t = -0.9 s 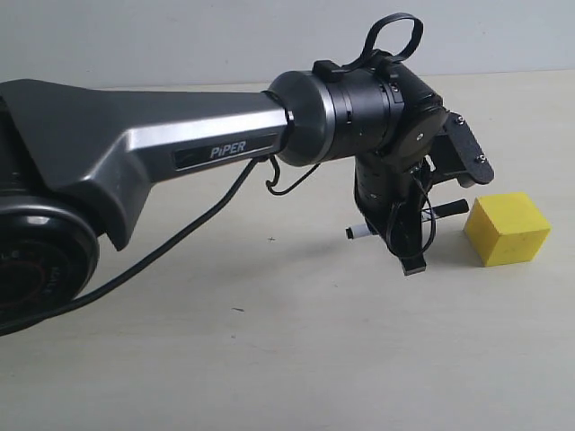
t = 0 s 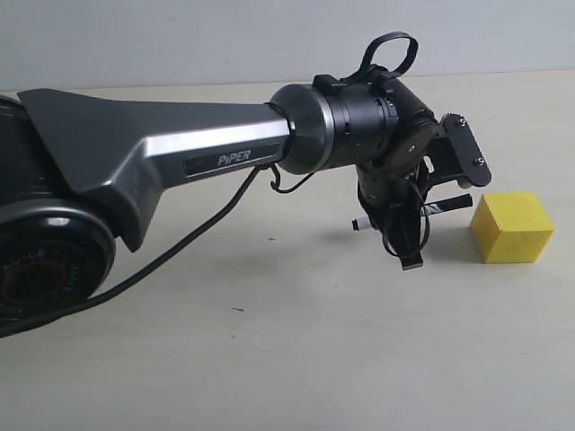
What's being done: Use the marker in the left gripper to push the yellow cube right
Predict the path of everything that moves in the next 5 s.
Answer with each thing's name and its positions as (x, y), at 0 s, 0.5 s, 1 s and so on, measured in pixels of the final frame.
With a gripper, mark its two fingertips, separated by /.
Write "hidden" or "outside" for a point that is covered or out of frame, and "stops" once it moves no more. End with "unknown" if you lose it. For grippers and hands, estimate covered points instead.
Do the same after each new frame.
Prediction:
black and white marker: (412, 213) (367, 197) (321, 182) (297, 193) (287, 221) (277, 249) stops
robot's left gripper: (393, 211)/(398, 226) (401, 202)/(407, 216) (320, 164)/(331, 175) (286, 228)/(303, 232) (274, 241)/(291, 239) (271, 263)/(287, 261) (262, 271)/(291, 267) (276, 195)/(282, 194) (324, 173)/(325, 173) (384, 285)/(385, 287) (154, 151)/(155, 150)

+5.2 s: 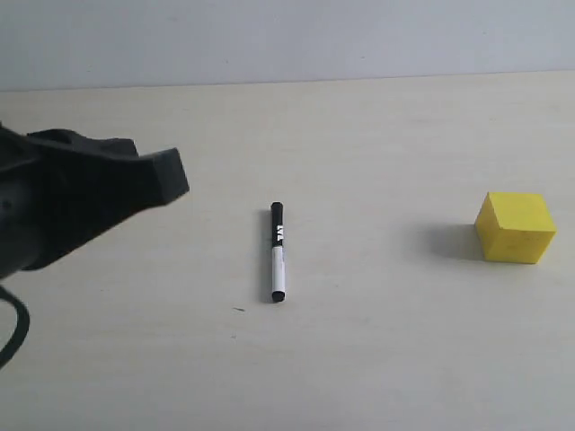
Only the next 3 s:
robot's left gripper: (124, 143)/(125, 143) outside outside outside outside outside outside

